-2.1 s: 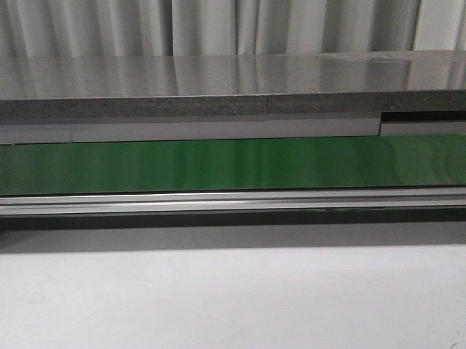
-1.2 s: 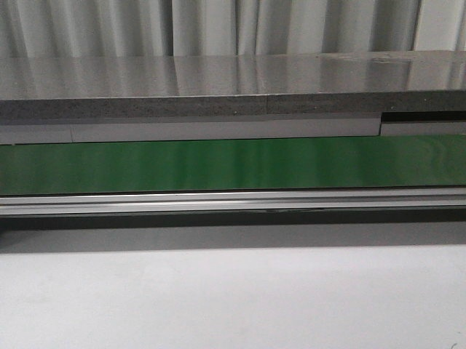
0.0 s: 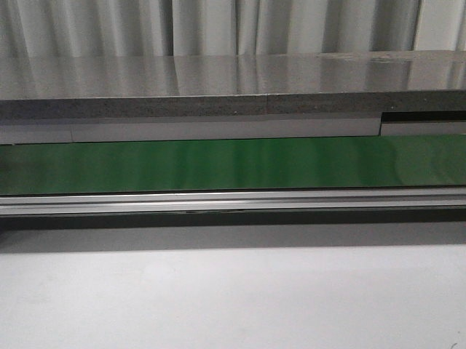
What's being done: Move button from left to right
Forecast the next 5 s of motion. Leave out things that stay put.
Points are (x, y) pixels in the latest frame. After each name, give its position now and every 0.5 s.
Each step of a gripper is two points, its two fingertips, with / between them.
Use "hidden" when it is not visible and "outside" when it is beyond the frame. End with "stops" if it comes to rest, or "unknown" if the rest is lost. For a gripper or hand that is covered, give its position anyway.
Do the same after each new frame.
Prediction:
yellow push button with black body: hidden hidden hidden (1, 148) (16, 152) (34, 156) (64, 156) (96, 155) (128, 155) (159, 154) (189, 153)
robot's left gripper: outside outside outside/(6, 150) outside outside outside stops

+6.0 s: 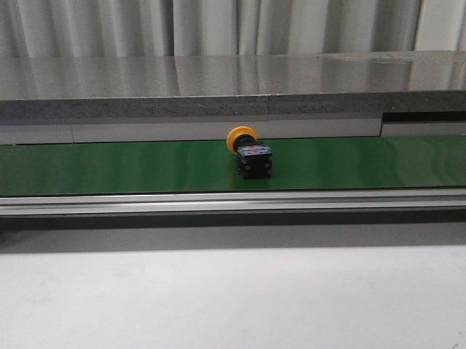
yellow push button with black body: (250, 152) (281, 151) (313, 150) (342, 150) (360, 150) (368, 148) hidden hidden hidden hidden hidden
robot's right gripper: outside (432, 71)/outside (344, 119)/(391, 120) (328, 140)/(372, 140) (337, 168)/(367, 167) (369, 146)/(400, 145) outside outside outside outside outside

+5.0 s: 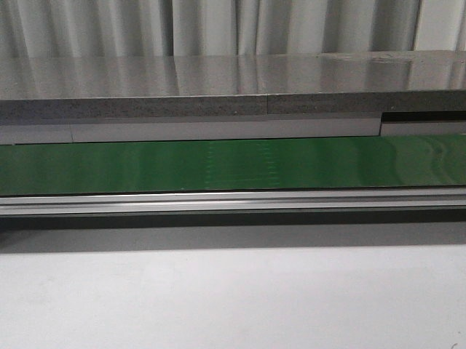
robot's right gripper: outside outside (437, 5)/outside outside outside outside outside outside outside outside outside

